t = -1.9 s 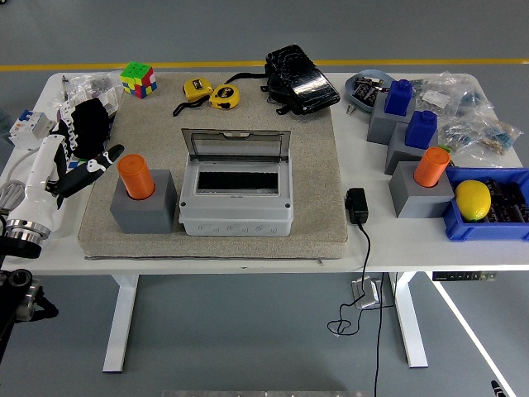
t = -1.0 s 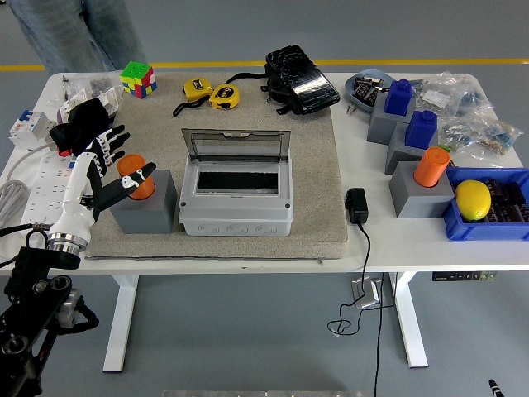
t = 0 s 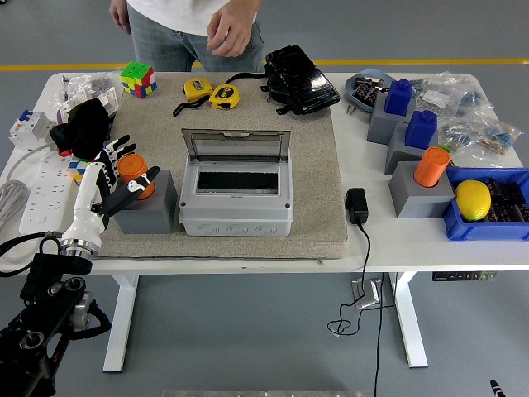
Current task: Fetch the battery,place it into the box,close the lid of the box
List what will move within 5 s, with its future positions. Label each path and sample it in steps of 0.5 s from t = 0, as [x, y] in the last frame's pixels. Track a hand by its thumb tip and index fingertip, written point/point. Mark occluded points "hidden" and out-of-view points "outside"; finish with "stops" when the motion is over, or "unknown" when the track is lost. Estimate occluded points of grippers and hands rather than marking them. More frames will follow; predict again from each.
left robot hand: [159, 168]/[129, 136] [169, 158]/[144, 130] [177, 160]/[153, 132] [180, 162]/[155, 133] [180, 168]/[155, 134] [180, 168]/[155, 135] [180, 168]/[154, 137] [178, 172]/[154, 142] [176, 175]/[154, 152] [173, 172]/[150, 163] [169, 167]/[144, 167]
human hand on the right: [209, 40]/[208, 49] [239, 131]/[241, 142] [234, 122]/[236, 151] stops

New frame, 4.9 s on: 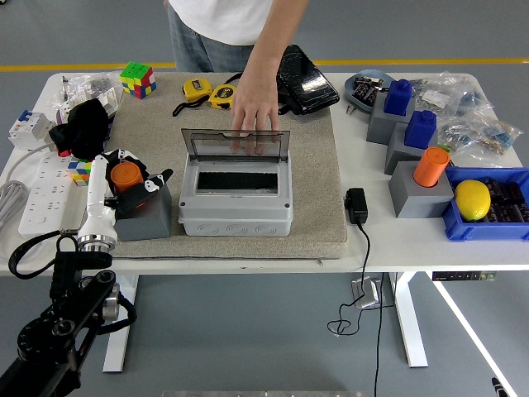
orange cylindrical battery: [131, 185] [122, 180] [124, 161] [141, 141] [194, 146] [233, 170] [249, 190] [250, 189] [252, 189] [255, 188] [259, 194]
left robot hand: [172, 170]/[146, 169] [159, 156]/[136, 160] [165, 137]/[140, 141] [191, 132]/[163, 122] [243, 157]/[221, 127] [274, 190]/[262, 151] [283, 212]/[278, 172] [284, 210]/[279, 171] [288, 211]/[282, 171] [291, 209]/[285, 170] [298, 222]/[291, 179]

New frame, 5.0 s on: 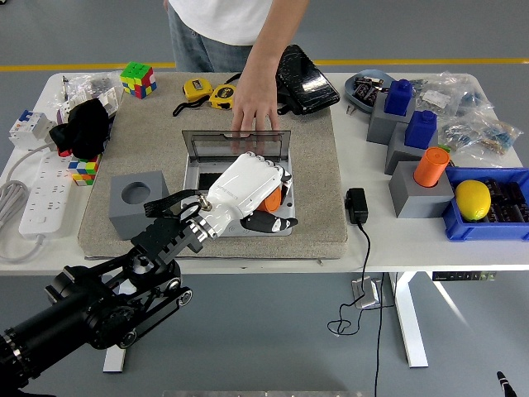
left robot hand: [298, 222]/[291, 179] [312, 215]/[310, 150] [319, 212]/[319, 134] [316, 201]/[309, 123] [309, 168]/[288, 93] [290, 147]/[266, 87] [272, 140]/[248, 94] [262, 148]/[238, 109] [260, 156]/[237, 121] [260, 163]/[237, 132] [256, 174]/[234, 142]

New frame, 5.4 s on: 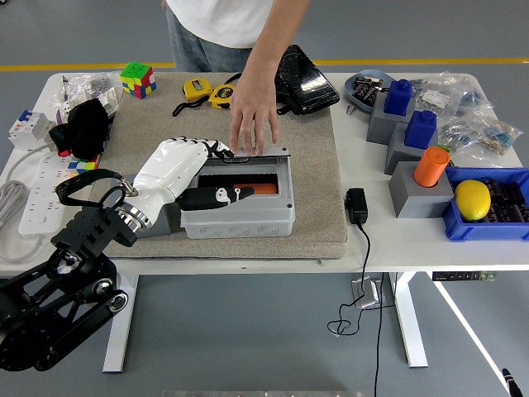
tinted transparent box lid: [238, 160] [238, 176] stops
left robot hand: [254, 190]/[233, 156] [255, 203]/[236, 172] [237, 153]/[216, 117] [141, 78]/[121, 44] [79, 70]/[79, 45] [39, 78]/[58, 65] [49, 86]/[65, 77] [56, 90]/[66, 80] [53, 88]/[64, 78] [55, 90]/[60, 76] [65, 94]/[63, 77]
right robot hand: [504, 369]/[527, 395] [505, 369]/[527, 395] [503, 371]/[527, 395] [501, 371]/[525, 395] [499, 373]/[523, 395] [497, 375]/[521, 395] stops
human hand on the right: [232, 118]/[234, 153] [232, 118]/[234, 152] [230, 116]/[234, 151] [61, 43]/[70, 47] outside outside outside outside outside outside outside

